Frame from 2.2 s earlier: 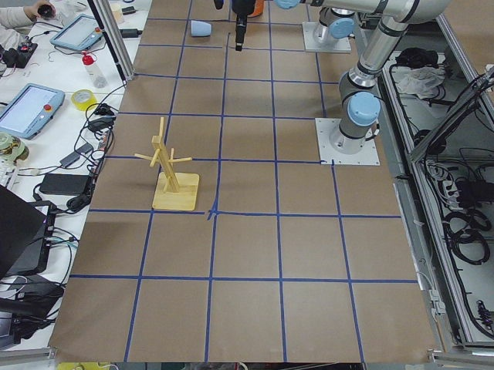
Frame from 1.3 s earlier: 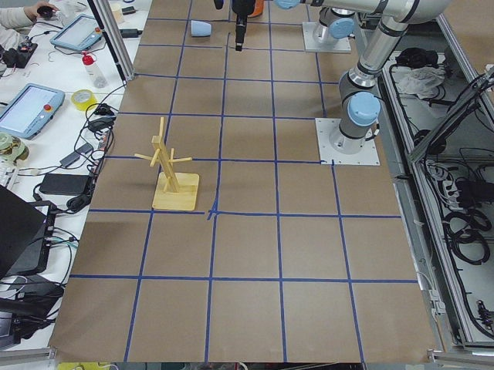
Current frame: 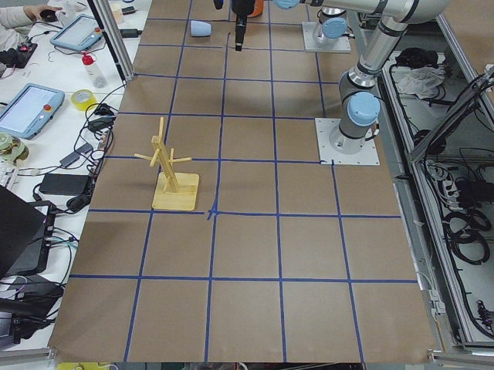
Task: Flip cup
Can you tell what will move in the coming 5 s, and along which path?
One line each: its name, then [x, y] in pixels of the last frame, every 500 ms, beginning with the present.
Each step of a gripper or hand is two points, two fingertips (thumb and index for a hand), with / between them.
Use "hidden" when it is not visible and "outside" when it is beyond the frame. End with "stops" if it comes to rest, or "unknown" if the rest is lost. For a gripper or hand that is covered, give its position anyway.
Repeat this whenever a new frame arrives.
light blue cup: [201, 29] [201, 29] [201, 29] [200, 32] [199, 45] [198, 59] [204, 68] [209, 77] [211, 81] stops
robot's right gripper: outside [197, 22]/[197, 12] [198, 35]/[197, 26] [198, 37]/[197, 30] [198, 46]/[192, 39] [206, 66]/[193, 60] [214, 77]/[199, 74] [217, 85]/[202, 83] [220, 86]/[203, 84] [221, 75]/[203, 71] [225, 50]/[206, 43]

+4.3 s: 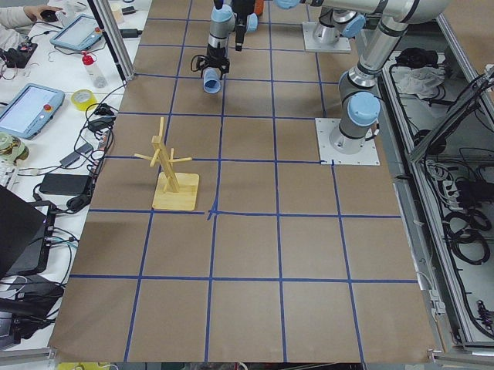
person's hand: [42, 19]/[63, 9] [44, 17]/[62, 8] [45, 15]/[61, 7] [46, 13]/[59, 6] [33, 26]/[39, 20] [27, 30]/[32, 26] stops
robot's left gripper: [238, 52]/[240, 37] [239, 51]/[240, 36] [242, 48]/[243, 33] [240, 55]/[241, 38] [225, 72]/[223, 51] [213, 85]/[211, 64] [209, 87]/[205, 67] [210, 84]/[205, 65] [212, 83]/[207, 65] [212, 83]/[207, 65] [208, 74]/[207, 69]
robot's right gripper: [220, 81]/[202, 78] [222, 60]/[204, 54] [231, 28]/[214, 20] outside outside outside outside outside stops

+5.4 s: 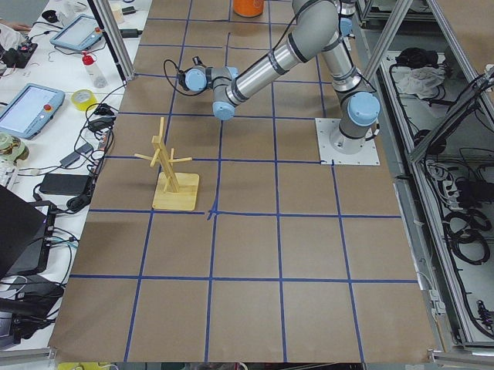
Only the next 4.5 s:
light blue cup: hidden hidden hidden [181, 103] [181, 114] [181, 126] stops
robot's left gripper: [203, 69]/[203, 68] [195, 63]/[194, 62] [189, 74]/[188, 73] [183, 93]/[183, 93] [182, 111]/[183, 110] [185, 118]/[186, 117] [184, 120]/[187, 114] [185, 109]/[191, 96] [208, 74]/[213, 60] [227, 53]/[232, 40]

